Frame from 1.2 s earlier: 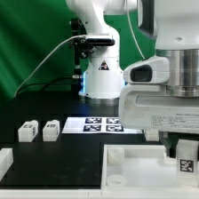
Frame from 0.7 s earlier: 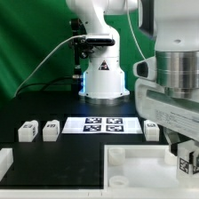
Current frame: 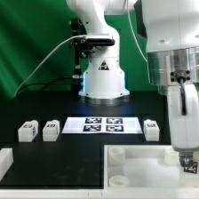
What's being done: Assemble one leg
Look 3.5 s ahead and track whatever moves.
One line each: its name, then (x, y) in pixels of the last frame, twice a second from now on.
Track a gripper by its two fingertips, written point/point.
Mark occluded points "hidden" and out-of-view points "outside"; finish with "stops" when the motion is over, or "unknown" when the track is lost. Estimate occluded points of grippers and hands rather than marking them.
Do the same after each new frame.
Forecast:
gripper: (185, 153)/(186, 161) (180, 146)/outside (170, 154)/outside (183, 155)/outside (187, 155)/(194, 163) (192, 154)/(192, 163) (195, 146)/(195, 163) outside

